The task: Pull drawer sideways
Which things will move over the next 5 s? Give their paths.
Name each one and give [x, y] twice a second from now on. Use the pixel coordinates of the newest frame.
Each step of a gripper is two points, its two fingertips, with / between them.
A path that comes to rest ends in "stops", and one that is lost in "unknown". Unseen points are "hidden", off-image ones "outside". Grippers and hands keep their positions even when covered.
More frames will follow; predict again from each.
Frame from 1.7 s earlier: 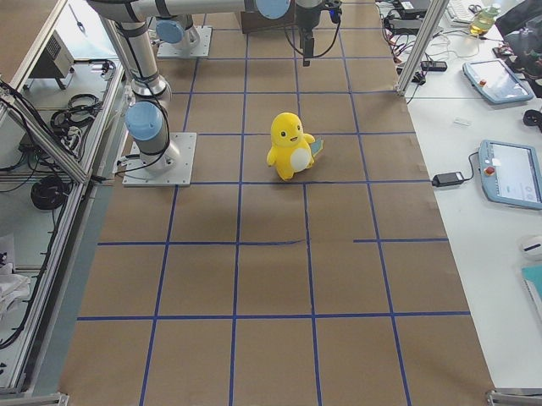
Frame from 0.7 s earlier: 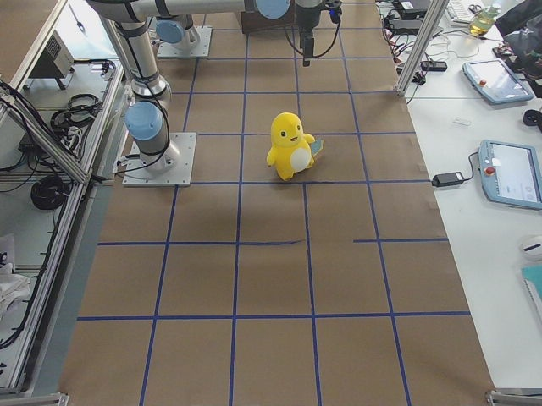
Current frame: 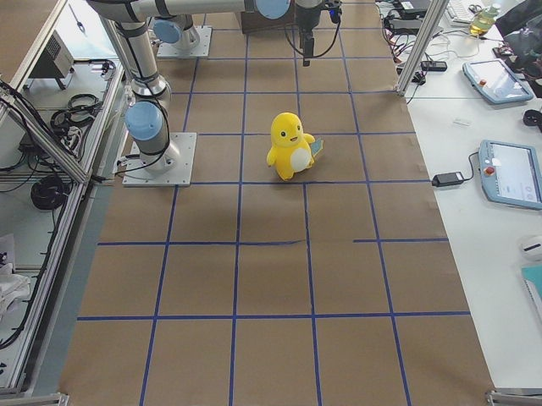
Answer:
robot's left gripper: outside outside/[289, 12] outside/[290, 15] outside/[286, 17] outside/[283, 13] outside/[284, 11] outside/[283, 12] outside/[281, 10] outside/[280, 9] stops

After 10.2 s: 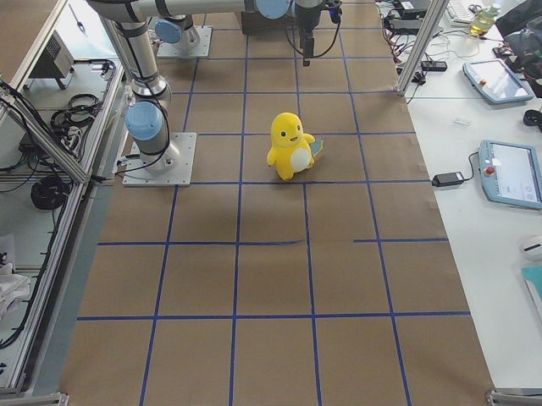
robot's left gripper: outside/[283, 5] [285, 3]/[284, 8] [285, 6]/[284, 11] [285, 8]/[284, 13] [285, 8]/[284, 13] [287, 1]/[284, 18] [290, 1]/[288, 21] outside/[290, 14] outside outside outside

